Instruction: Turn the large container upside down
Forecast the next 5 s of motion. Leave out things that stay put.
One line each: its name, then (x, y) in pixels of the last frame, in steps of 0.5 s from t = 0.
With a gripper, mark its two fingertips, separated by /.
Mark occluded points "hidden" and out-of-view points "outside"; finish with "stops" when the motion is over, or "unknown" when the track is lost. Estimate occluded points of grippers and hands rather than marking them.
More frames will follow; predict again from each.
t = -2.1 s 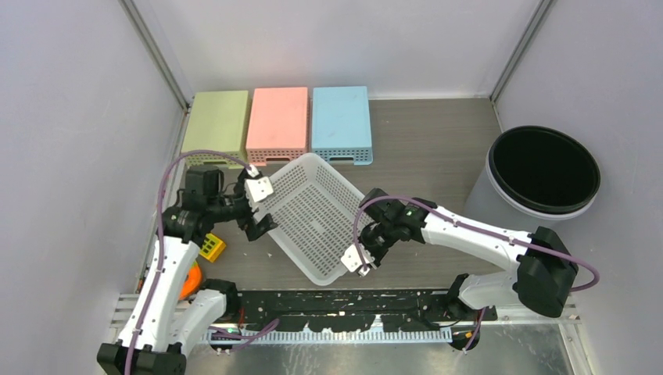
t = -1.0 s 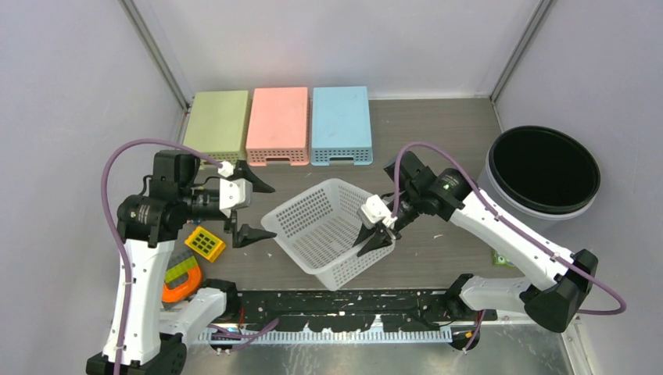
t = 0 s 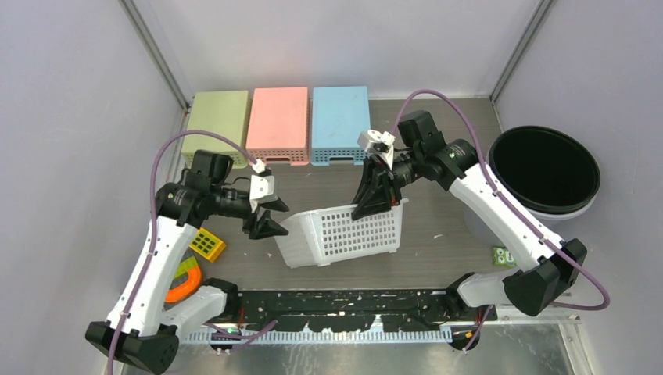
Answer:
white perforated basket: (342, 233) (340, 228) (340, 228) (340, 230) (342, 232) (344, 232) (340, 234) (346, 222) (351, 221) (356, 220) (358, 220)
robot's left gripper: (289, 211)/(289, 231) (290, 215)/(290, 216) (292, 219)/(292, 220) (292, 220)/(292, 221) (292, 218)/(291, 224) (288, 204)/(288, 235) (276, 194)/(281, 232) (268, 181)/(280, 216) (270, 186)/(281, 220) (275, 206)/(282, 238) (280, 209)/(287, 240)
robot's right gripper: (351, 215)/(349, 212) (348, 208)/(345, 203) (353, 207)/(350, 191) (355, 204)/(354, 199) (355, 207)/(354, 203) (351, 202)/(351, 198) (343, 186)/(344, 184) (363, 161)/(365, 160) (389, 163)/(390, 162) (396, 168)/(397, 168) (393, 169)/(394, 169)

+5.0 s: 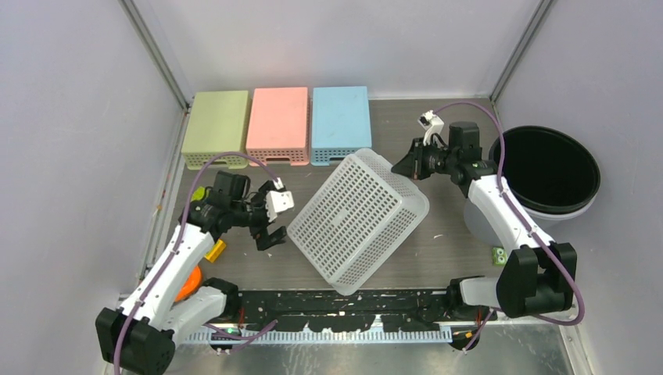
white perforated basket: (358, 220) (359, 219) (359, 220) (359, 225) (358, 230) (358, 234) (362, 236) (374, 230) (382, 226) (393, 216) (403, 206)
robot's left gripper: (279, 209)/(286, 240) (289, 212)/(294, 242) (289, 208)/(296, 238) (291, 214)/(297, 244) (294, 218)/(299, 248) (297, 215)/(302, 245) (301, 209)/(307, 239) (318, 203)/(324, 233) (327, 209)/(332, 239) (344, 204)/(349, 234) (357, 192)/(365, 221)
robot's right gripper: (393, 169)/(394, 169) (393, 170)/(393, 170) (392, 171)/(393, 171) (390, 179)/(392, 178) (392, 192)/(395, 190) (389, 193)/(393, 191) (393, 180)/(404, 173) (414, 216)/(427, 185) (427, 261)/(430, 229) (419, 239)/(428, 210) (428, 223)/(444, 197)

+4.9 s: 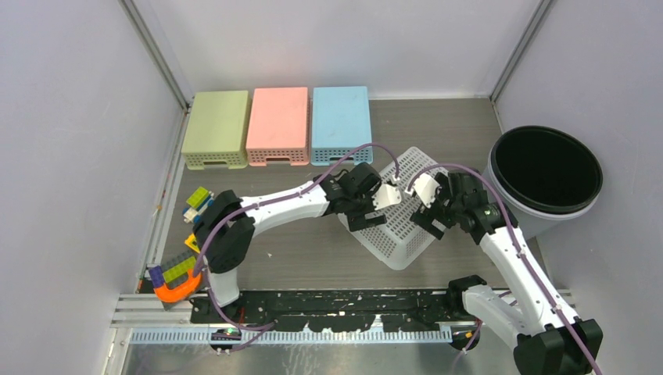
white perforated basket: (402, 208) (413, 194) (419, 186) (418, 186) (417, 186) (418, 185) (423, 179) (428, 168) (433, 155) (437, 144) (434, 137)
robot's left gripper: (357, 194)/(363, 223) (363, 179)/(373, 207) (368, 174)/(379, 201) (349, 164)/(359, 197) (277, 167)/(294, 195) (265, 185)/(283, 211) (262, 182)/(281, 207) stops
robot's right gripper: (427, 224)/(443, 197) (427, 208)/(446, 182) (426, 219)/(443, 191) (420, 223)/(436, 195) (408, 222)/(421, 194) (410, 217)/(425, 194) (416, 210)/(434, 190) (422, 193)/(440, 179) (423, 173)/(435, 165) (419, 154)/(427, 150) (406, 134)/(412, 133)

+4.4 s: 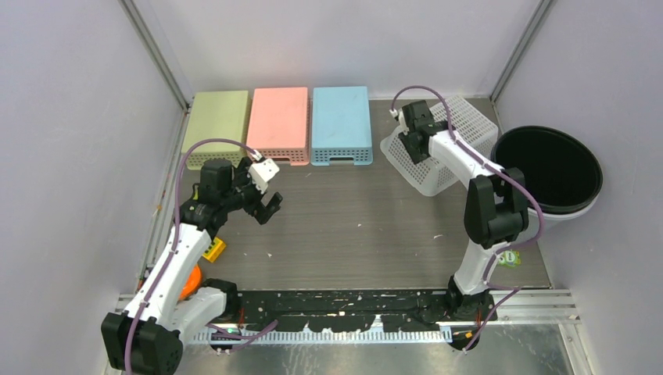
white perforated basket: (438, 145) (435, 138) (431, 132) stops
robot's right gripper: (421, 159)/(430, 154) (409, 137)/(415, 135) (400, 126)/(404, 126) (396, 121)/(399, 121) (398, 119)/(413, 118) (430, 127)/(462, 109) (493, 184)/(527, 155) (498, 184)/(530, 159) (500, 172)/(530, 157) (502, 187)/(535, 170) (499, 182)/(506, 179)

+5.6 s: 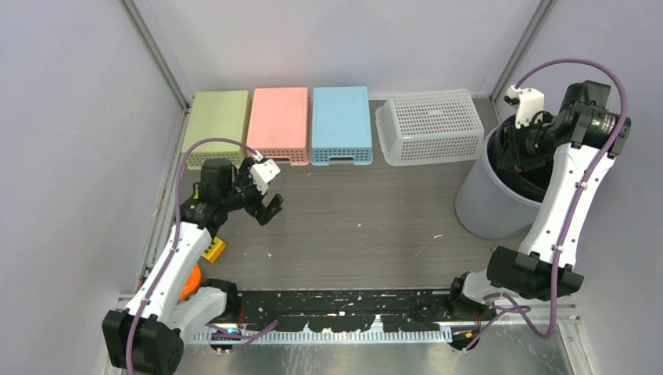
large black bucket: (536, 168) (545, 154) (558, 141) (534, 118) (497, 96) (460, 73) (404, 131) (360, 179) (345, 195) (338, 205) (338, 204)
robot's right gripper: (500, 164)/(502, 164) (517, 147)/(519, 146) (534, 126)/(537, 126) (552, 107)/(556, 106) (532, 65)/(535, 64) (488, 48)/(489, 48) (385, 116)/(386, 116) (378, 135)/(379, 136) (370, 154)/(373, 155) (367, 180)/(375, 179) (377, 174)/(390, 169)

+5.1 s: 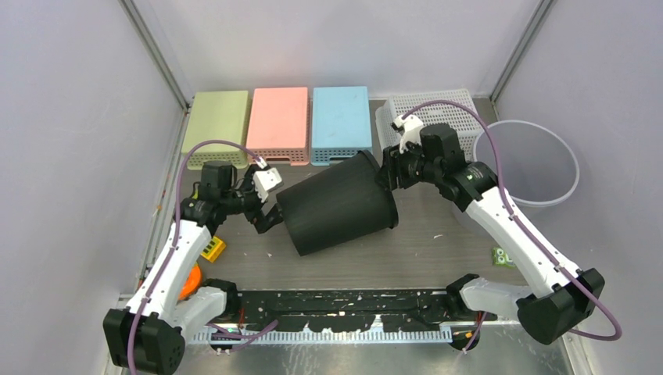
large black bucket: (338, 204) (335, 207) (332, 211) (330, 218) (334, 215) (338, 211) (339, 207) (341, 203) (341, 200) (342, 197) (335, 197)
robot's left gripper: (269, 192)/(283, 218) (273, 193)/(286, 220) (274, 193)/(287, 219) (277, 181)/(290, 209) (271, 197)/(273, 232) (277, 200)/(283, 231) (280, 194)/(289, 223) (283, 184)/(294, 212) (285, 178)/(296, 205) (287, 166)/(300, 191) (291, 149)/(305, 176)
robot's right gripper: (377, 178)/(389, 172) (380, 178)/(383, 175) (380, 178)/(384, 175) (367, 183)/(371, 180) (371, 180)/(375, 177) (371, 173)/(374, 171) (371, 162)/(375, 161) (375, 158)/(378, 157) (378, 158)/(381, 157) (383, 159)/(386, 158) (387, 168)/(390, 167)

